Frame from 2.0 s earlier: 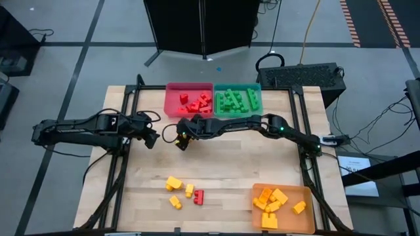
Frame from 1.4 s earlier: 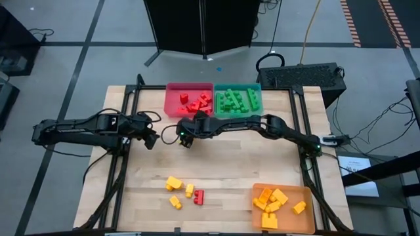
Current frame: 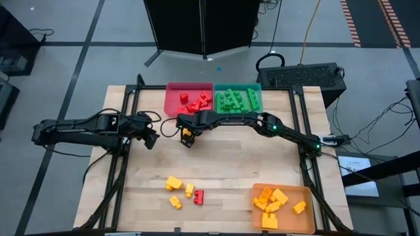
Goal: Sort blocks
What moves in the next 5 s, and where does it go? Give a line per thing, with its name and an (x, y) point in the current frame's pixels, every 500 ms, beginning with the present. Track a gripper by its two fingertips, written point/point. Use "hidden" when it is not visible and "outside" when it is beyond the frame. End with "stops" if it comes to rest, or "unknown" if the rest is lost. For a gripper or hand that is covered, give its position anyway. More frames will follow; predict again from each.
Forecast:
large yellow block: (187, 133) (186, 135) (188, 140) (198, 141) hidden hidden hidden hidden (287, 214) stops
large yellow block: (173, 184) (173, 184) (173, 184) (173, 184) (173, 184) (173, 184) (173, 184) (173, 184) (173, 184) (173, 185) (172, 170)
robot's right gripper: (188, 137)/(195, 128) (186, 137)/(190, 128) (194, 137)/(194, 137) (201, 134)/(201, 134) (246, 166)/(246, 166) (288, 213)/(288, 213) (277, 214)/(282, 209) (212, 172)/(217, 162) (174, 180)/(176, 168) (169, 186)/(172, 175) (172, 173)/(175, 167)

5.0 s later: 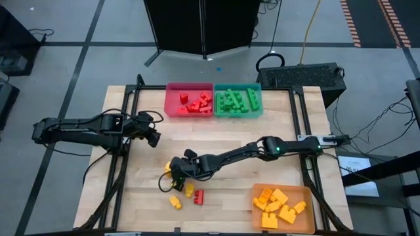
large yellow block: (172, 170) hidden hidden hidden hidden (295, 201) stops
robot's right gripper: (172, 173)/(175, 167) (189, 167)/(191, 161) (255, 201)/(259, 195) (293, 215)/(300, 213) (286, 213)/(301, 203) (230, 193)/(241, 182) (201, 179)/(211, 169) (191, 194)/(203, 190) (191, 195)/(204, 194) (201, 191)/(211, 191) (214, 186)/(219, 186)

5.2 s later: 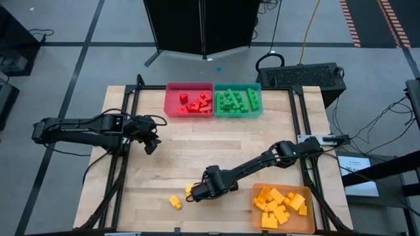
red block: hidden hidden (193, 121) (190, 98) (189, 96) hidden hidden (189, 96) stops
robot's right gripper: (214, 188)/(217, 188) (207, 167)/(208, 167) (190, 121)/(190, 120) (187, 96)/(189, 96) (183, 90)/(193, 89) (186, 107)/(195, 104) (180, 173)/(190, 166) (182, 189)/(194, 187) (187, 187)/(197, 187) (192, 187)/(196, 186) (230, 197)/(236, 196)

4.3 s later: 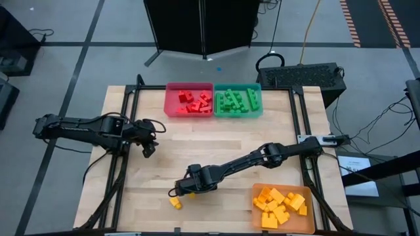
small yellow block: (192, 192) hidden hidden hidden (257, 218) stops
robot's right gripper: (190, 187)/(195, 186) (208, 190)/(213, 189) (250, 218)/(256, 218) (259, 213)/(268, 213) (239, 211)/(251, 208) (176, 197)/(185, 193) (174, 195)/(182, 190) (161, 192)/(168, 187) (145, 193)/(150, 186) (161, 199)/(164, 193) (168, 201)/(172, 196)

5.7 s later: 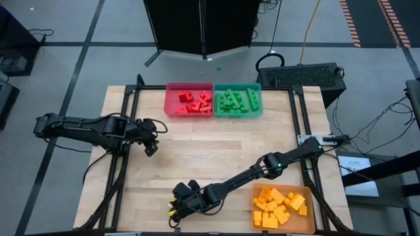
small yellow block: (175, 203) hidden hidden hidden hidden hidden (215, 173) hidden hidden hidden (268, 209)
robot's left gripper: (156, 137)/(159, 141) (156, 137)/(159, 141) (157, 136)/(160, 141) (157, 137)/(160, 142) (157, 137)/(160, 142) (157, 136)/(160, 141) (157, 136)/(160, 141) (158, 136)/(161, 141) (160, 136)/(163, 140) (160, 136)/(163, 140) (169, 132)/(171, 137)
robot's right gripper: (171, 203)/(175, 197) (188, 191)/(191, 188) (208, 166)/(211, 164) (209, 172)/(217, 165) (210, 179)/(219, 169) (211, 176)/(219, 168) (213, 172)/(216, 169) (226, 191)/(231, 187) (262, 203)/(268, 200) (266, 211)/(276, 206) (248, 182)/(259, 175)

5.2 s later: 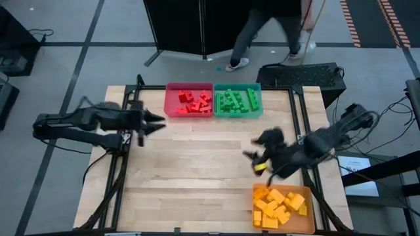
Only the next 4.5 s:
robot's left gripper: (166, 119)/(166, 125) (100, 79)/(100, 87) (67, 87)/(64, 94) (118, 107)/(116, 114) (151, 127)/(149, 133) (165, 136)/(164, 141) (165, 135)/(164, 140) (164, 133)/(164, 139) stops
robot's right gripper: (244, 154)/(251, 144) (294, 112)/(295, 99) (311, 123)/(304, 110) (291, 147)/(284, 134) (283, 153)/(277, 140) (273, 158)/(269, 145) (265, 135)/(268, 126) (264, 152)/(261, 140) stops

